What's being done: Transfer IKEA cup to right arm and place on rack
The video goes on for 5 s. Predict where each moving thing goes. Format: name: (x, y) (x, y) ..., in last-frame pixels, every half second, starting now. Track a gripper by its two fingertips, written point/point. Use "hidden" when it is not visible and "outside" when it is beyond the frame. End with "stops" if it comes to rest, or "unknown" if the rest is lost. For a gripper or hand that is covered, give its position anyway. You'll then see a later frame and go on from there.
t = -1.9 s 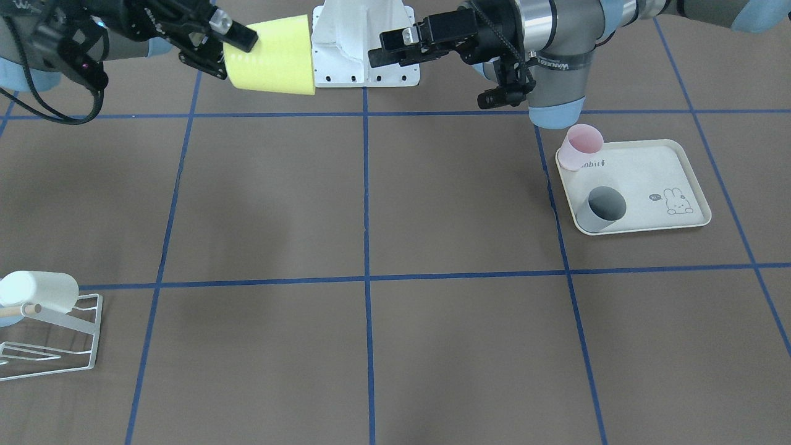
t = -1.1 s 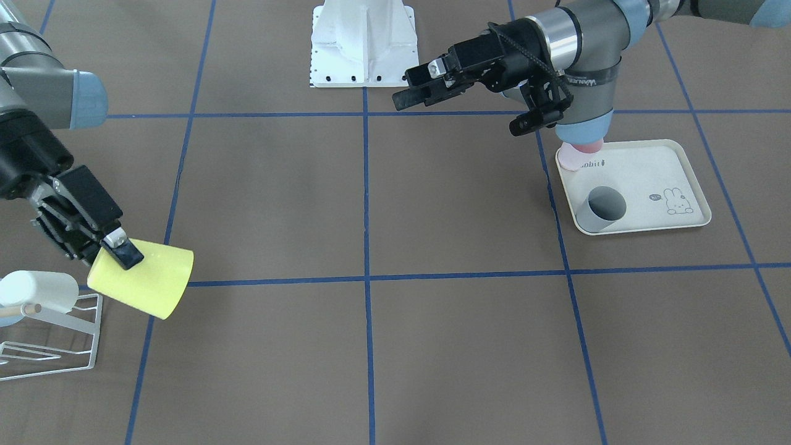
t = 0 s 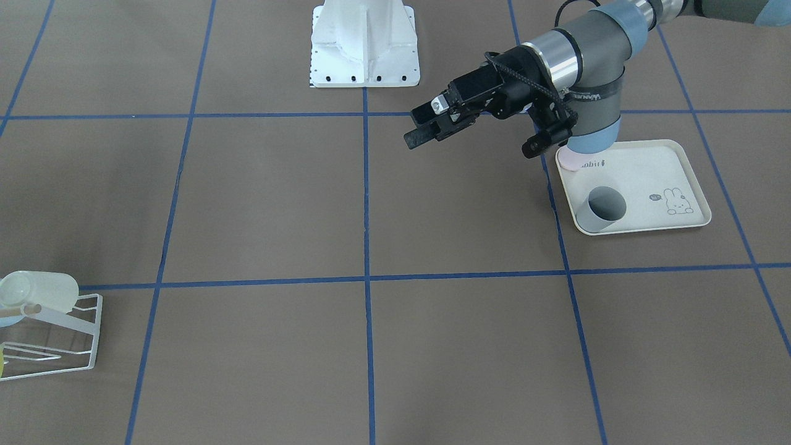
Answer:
yellow cup: (0, 361) (2, 357) (3, 353) (16, 355) (24, 356) stops
robot's left gripper: (406, 142)/(412, 120) (405, 143)/(411, 121) (406, 144)/(411, 123) (404, 143)/(410, 122) (420, 157)/(416, 132) (516, 195)/(485, 176) (617, 182)/(576, 171) (647, 156)/(606, 152) (620, 140)/(582, 138) (614, 139)/(578, 138) (604, 144)/(588, 143)
robot's right gripper: outside outside outside (2, 348)/outside (14, 347)/outside (21, 349)/outside (26, 336)/outside (36, 316)/outside (44, 300)/(2, 305) stops

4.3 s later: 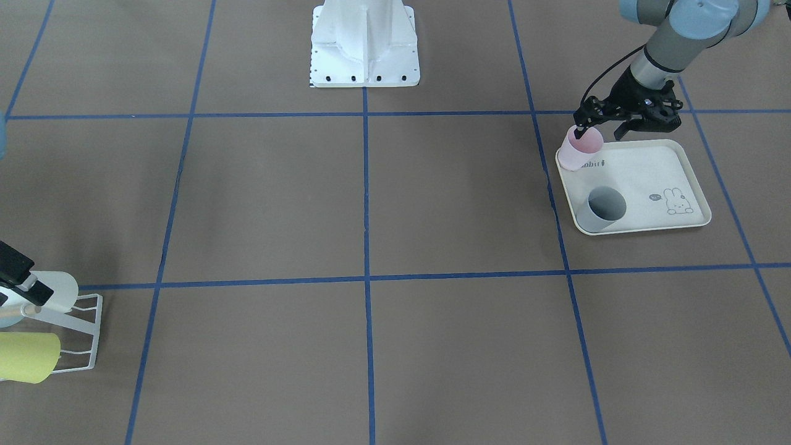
pink cup: (580, 146) (582, 144) (583, 142) (547, 131) (511, 120) (475, 109) (449, 94) (423, 78) (404, 62) (389, 47) (373, 31)
robot's left gripper: (614, 138)/(578, 137) (609, 142)/(582, 142) (600, 141)/(599, 141) (634, 128)/(633, 128) (600, 131)/(599, 131) (500, 112)/(499, 111) (423, 91)/(422, 90) (413, 87)/(413, 86) (417, 73)/(417, 72) (400, 59)/(400, 58) (380, 43)/(380, 42)
robot's right gripper: (45, 299)/(2, 304) (44, 298)/(2, 303) (43, 298)/(2, 302) (49, 293)/(7, 298) (90, 250)/(57, 254) (139, 186)/(116, 192) (197, 123)/(180, 133) (257, 78)/(245, 95) (298, 50)/(288, 74) (328, 21)/(323, 55) (340, 10)/(334, 46)

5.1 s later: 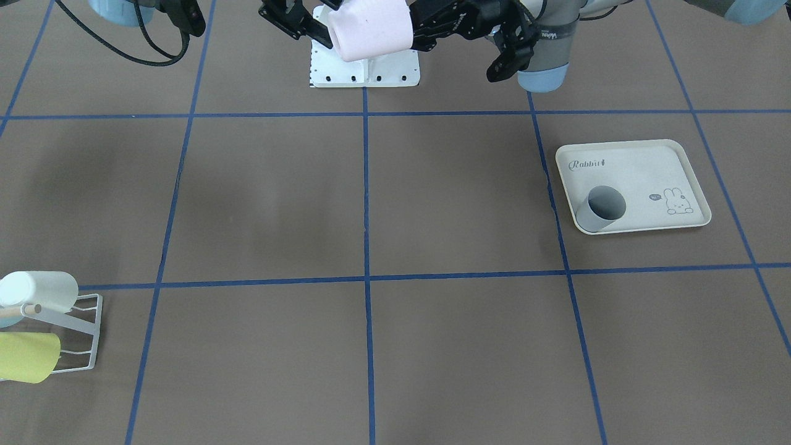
pink cup: (370, 27) (363, 18) (357, 9) (353, 4) (351, 5) (349, 4) (348, 4) (347, 4) (341, 6) (324, 14) (308, 21)
robot's left gripper: (377, 37)/(377, 36) (370, 17)/(370, 16) (361, 9)/(361, 8) (360, 10)/(360, 10) (359, 11)/(359, 11) (357, 10)/(357, 9) (356, 11)/(356, 10) (356, 11)/(356, 10) (354, 10)/(354, 9) (352, 21)/(355, 1) (364, 35)/outside
robot's right gripper: (342, 6)/(335, 43) outside/(337, 36) outside/(336, 36) outside/(334, 35) outside/(334, 34) outside/(335, 34) outside/(335, 32) outside/(335, 32) (344, 4)/(339, 31) (344, 3)/(340, 30) (290, 36)/(290, 62)

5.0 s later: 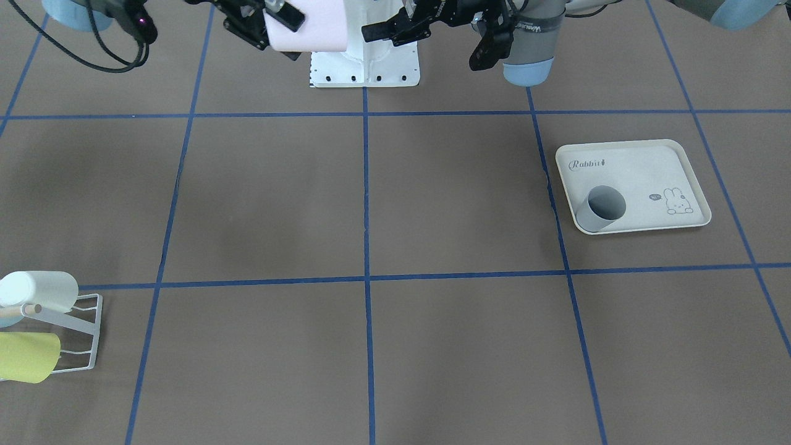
robot's left gripper: (364, 34)/outside (370, 44)/(376, 3) (371, 50)/(377, 11) (373, 61)/(378, 24) (373, 64)/(378, 27) stops
robot's right gripper: (294, 33)/(294, 59) (128, 193)/(122, 207) outside outside outside outside outside outside outside outside outside

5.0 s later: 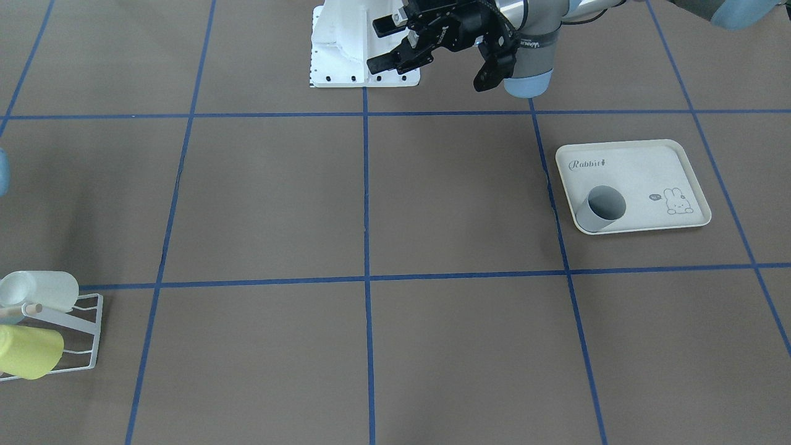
grey cup: (601, 209) (601, 209) (601, 209) (601, 209) (601, 209) (601, 209) (602, 209) (602, 210) (585, 200) (525, 165) (465, 131)
robot's left gripper: (369, 67)/(375, 31) (386, 91)/(385, 52) (469, 165)/(446, 133) (598, 204)/(556, 187) (655, 201)/(609, 188) (667, 204)/(625, 194) (652, 208)/(614, 199) (641, 221)/(610, 214) (614, 215)/(612, 215) (637, 185)/(635, 185) (554, 150)/(552, 149)
robot's right gripper: outside (30, 361)/outside (81, 327)/(25, 334) (101, 306)/(48, 314) (109, 303)/(57, 311) (121, 299)/(69, 308) (122, 297)/(70, 306) (122, 298)/(70, 306) (123, 298)/(72, 306) (132, 297)/(81, 305) (214, 267)/(172, 273)

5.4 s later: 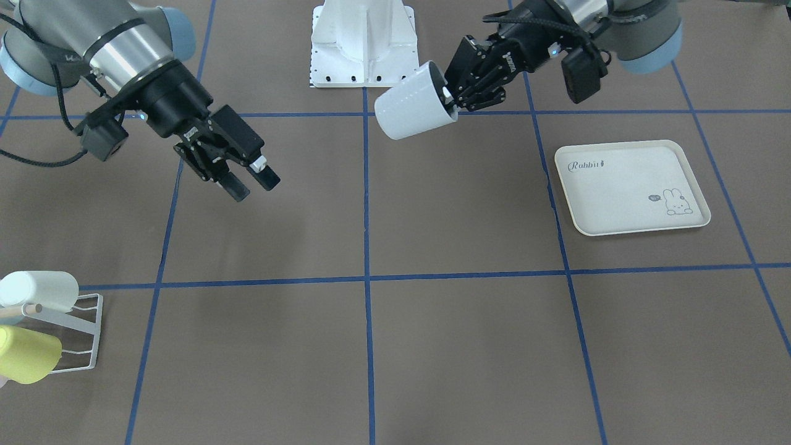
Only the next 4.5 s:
grey cup: (415, 103) (383, 72) (351, 41) (337, 28) (327, 24) (318, 22) (314, 23) (303, 27) (252, 47) (201, 68)
robot's left gripper: (435, 120)/(434, 118) (365, 82)/(365, 81) (351, 58)/(351, 57) (337, 44)/(337, 43) (329, 41)/(330, 40) (320, 38)/(321, 37) (316, 38)/(317, 36) (315, 41)/(316, 38) (326, 60)/(334, 28) (344, 79)/(354, 45)
robot's right gripper: (271, 189)/(243, 200) (277, 50)/(277, 93) (277, 6)/(284, 63) (281, 3)/(288, 60) outside/(291, 55) outside/(295, 54) outside/(296, 52) (297, 1)/(300, 43) (289, 0)/(293, 42) (188, 40)/(203, 80)

